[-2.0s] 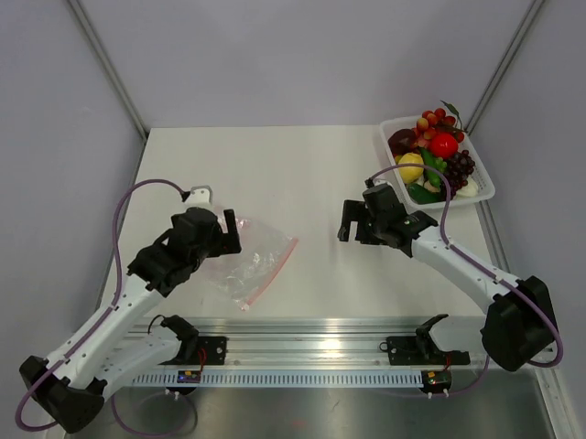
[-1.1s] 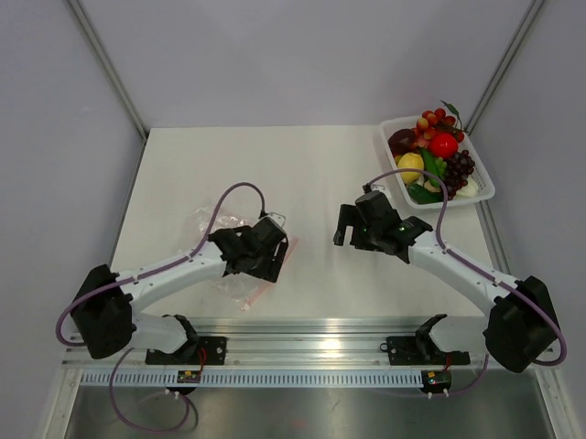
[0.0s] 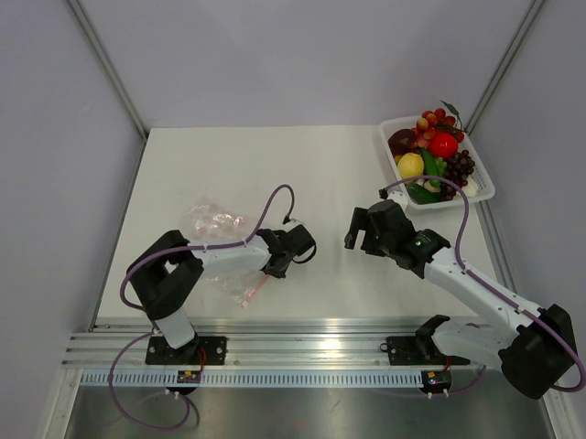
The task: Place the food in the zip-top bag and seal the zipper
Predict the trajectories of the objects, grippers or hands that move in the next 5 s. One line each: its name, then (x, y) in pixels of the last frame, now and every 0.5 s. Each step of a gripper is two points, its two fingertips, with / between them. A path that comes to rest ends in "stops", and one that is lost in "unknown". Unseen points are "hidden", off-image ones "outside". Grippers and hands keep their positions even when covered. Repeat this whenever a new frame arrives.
clear zip-top bag with pink zipper: (233, 251) (230, 250) (230, 250) (222, 245) (220, 243) (219, 243) (219, 243) (227, 240) (252, 243) (261, 240) (265, 239)
robot's left gripper: (268, 267)/(272, 269) (271, 263)/(271, 263) (252, 255)/(278, 268) (259, 255)/(266, 259) (264, 259)/(264, 259) (236, 236)/(267, 240) (227, 258)/(256, 254) (261, 251)/(261, 251) (279, 247)/(279, 247) (288, 243)/(288, 243) (290, 242)/(290, 242)
robot's right gripper: (347, 239)/(376, 245) (347, 239)/(376, 246) (347, 240)/(376, 247) (347, 243)/(377, 250) (348, 246)/(378, 252) (349, 246)/(378, 253) (348, 247)/(377, 253) (345, 248)/(374, 254) (321, 250)/(347, 258) (303, 249)/(322, 257) (303, 253)/(303, 253)

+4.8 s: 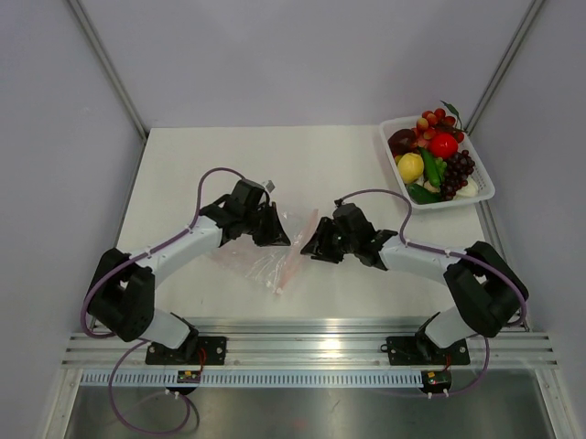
clear zip-top bag with pink zipper: (264, 240) (267, 237) (270, 235) (272, 234) (274, 234) (275, 231) (274, 224) (290, 207) (296, 200) (301, 195) (298, 196)
robot's left gripper: (290, 242)/(290, 242) (272, 248)/(294, 247) (280, 253)/(300, 260) (288, 250)/(303, 255) (290, 247)/(299, 250) (290, 238)/(290, 238) (292, 213)/(292, 213) (295, 202)/(295, 202) (314, 188)/(314, 188) (315, 190)/(315, 190) (311, 194)/(311, 194)
robot's right gripper: (302, 251)/(312, 256) (302, 249)/(302, 249) (304, 244)/(304, 244) (305, 241)/(305, 241) (307, 244)/(307, 244) (313, 246)/(313, 246) (323, 229)/(323, 229) (332, 206)/(332, 206) (343, 196)/(357, 198) (387, 177)/(406, 183) (391, 169)/(409, 173)

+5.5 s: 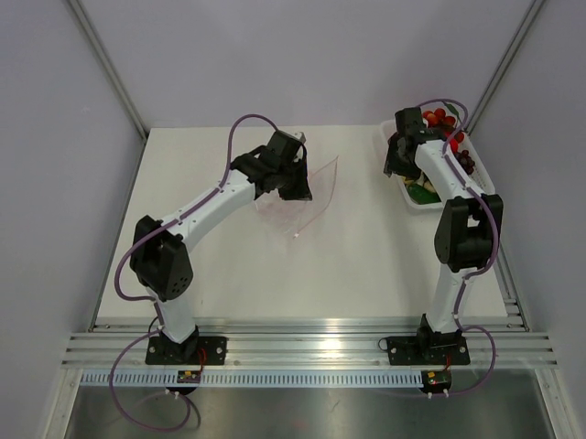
clear zip-top bag with pink zipper: (296, 198) (292, 195) (292, 194) (296, 191) (318, 194) (344, 192) (361, 186) (362, 186) (363, 184) (360, 184) (343, 179)
yellow lemon: (410, 169) (410, 169) (410, 169) (409, 168) (413, 162) (417, 156) (416, 152) (406, 167) (404, 175) (375, 187) (341, 187)
robot's left gripper: (311, 197)/(311, 197) (309, 192)/(309, 192) (310, 192)/(310, 192) (310, 192)/(310, 192) (347, 189)/(347, 189) (380, 180)/(380, 180) (389, 178)/(389, 178) (391, 180)/(391, 180) (394, 175)/(394, 175) (392, 170)/(392, 170) (365, 170)/(365, 170)
robot's right gripper: (391, 175)/(407, 178) (408, 164)/(434, 173) (400, 163)/(428, 174) (399, 163)/(419, 173) (404, 153)/(425, 165) (416, 148)/(438, 161) (408, 142)/(429, 157) (396, 162)/(415, 177) (394, 168)/(413, 183) (394, 166)/(416, 183) (417, 152)/(434, 164)

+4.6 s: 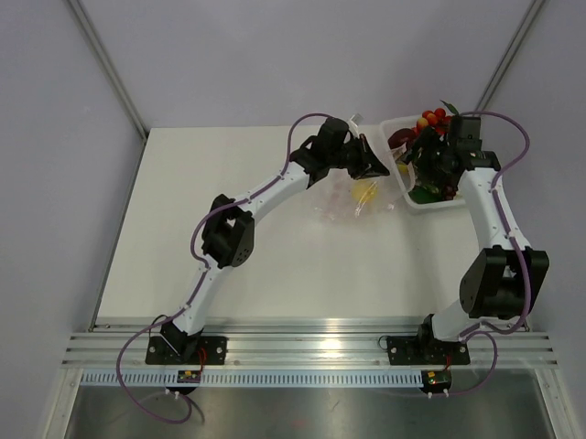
clear zip-top bag with pink zipper: (359, 184) (339, 178) (335, 176) (330, 175) (330, 175) (331, 175) (331, 175) (335, 175) (346, 173) (344, 177) (341, 177)
yellow lemon: (364, 191) (336, 185) (333, 184) (330, 182) (329, 183) (328, 184) (329, 183) (335, 184) (349, 182) (347, 188) (337, 193)
bunch of dark purple grapes: (457, 174) (457, 174) (457, 174) (457, 174) (460, 172) (463, 171) (462, 163) (432, 129) (402, 126) (381, 145) (375, 159)
robot's left gripper: (387, 172)/(387, 172) (359, 170)/(359, 170) (352, 171)/(352, 171) (351, 167)/(351, 167) (351, 167)/(351, 167) (352, 169)/(352, 169) (353, 168)/(353, 168) (358, 167)/(358, 167) (370, 156)/(370, 156) (372, 155)/(372, 155) (365, 149)/(365, 149)
robot's right gripper: (398, 161)/(418, 177) (419, 154)/(438, 167) (433, 168)/(456, 181) (448, 156)/(475, 171) (457, 169)/(470, 176) (466, 167)/(466, 167) (469, 155)/(469, 155) (446, 124)/(447, 124) (408, 114)/(409, 114) (384, 136)/(384, 136) (381, 156)/(381, 156)

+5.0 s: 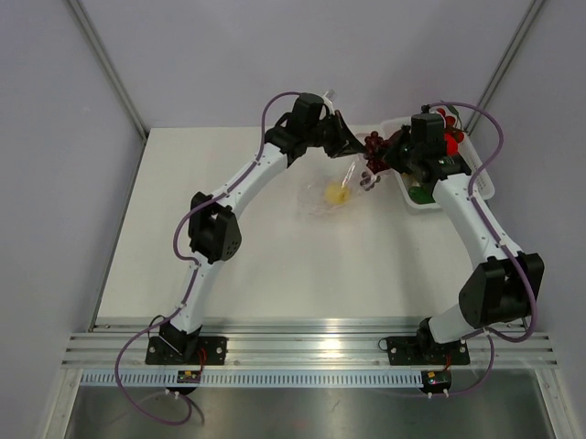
clear zip-top bag with pink zipper: (342, 177) (338, 172) (337, 176) (340, 172) (343, 167) (341, 166) (319, 181) (319, 175) stops
yellow lemon: (337, 193) (335, 188) (334, 187) (335, 186) (335, 186) (328, 188) (291, 199) (291, 195) (292, 190) stops
bunch of dark purple grapes: (375, 159) (367, 165) (354, 181) (349, 184) (348, 183) (339, 186) (311, 203) (315, 198) stops
robot's left gripper: (365, 149)/(365, 149) (362, 149)/(362, 149) (359, 158)/(359, 158) (355, 157)/(355, 157) (352, 160)/(352, 160) (323, 125)/(323, 125) (324, 161)/(324, 161) (325, 143)/(325, 143) (322, 135)/(322, 135) (324, 148)/(324, 148) (314, 155)/(314, 155)
robot's right gripper: (381, 156)/(381, 156) (370, 163)/(370, 163) (357, 173)/(368, 179) (366, 159)/(389, 169) (374, 189)/(374, 189) (369, 137)/(369, 137) (356, 182)/(368, 188) (397, 137)/(421, 148) (442, 145)/(463, 161) (423, 184)/(438, 197) (395, 159)/(414, 165)

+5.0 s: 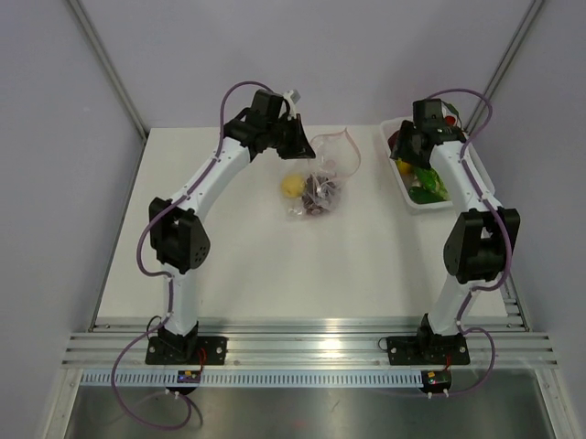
clear zip-top bag with pink zipper: (318, 175) (306, 172) (301, 175) (299, 177) stops
yellow lemon: (292, 186) (283, 184) (279, 184) stops
bunch of dark purple grapes: (317, 195) (308, 193) (302, 195) stops
white plastic basket of produce: (437, 164) (435, 164) (434, 164) (434, 164) (432, 164) (425, 167) (411, 175) (397, 186) stops
red lychee bunch with green leaves: (437, 126) (437, 127) (437, 128) (436, 128) (436, 129) (432, 132) (428, 135) hidden (398, 150) stops
robot's left gripper: (314, 155)/(314, 155) (298, 148)/(298, 148) (296, 146)/(296, 146) (293, 151)/(293, 151) stops
robot's right gripper: (395, 159)/(414, 165) (394, 180)/(402, 181) (373, 189)/(373, 189) (374, 172)/(396, 172) (387, 178)/(396, 178) (384, 177)/(388, 177) (358, 189)/(361, 189) (344, 188)/(362, 189) (411, 140)/(433, 155) (412, 150)/(429, 167) (410, 157)/(420, 167)

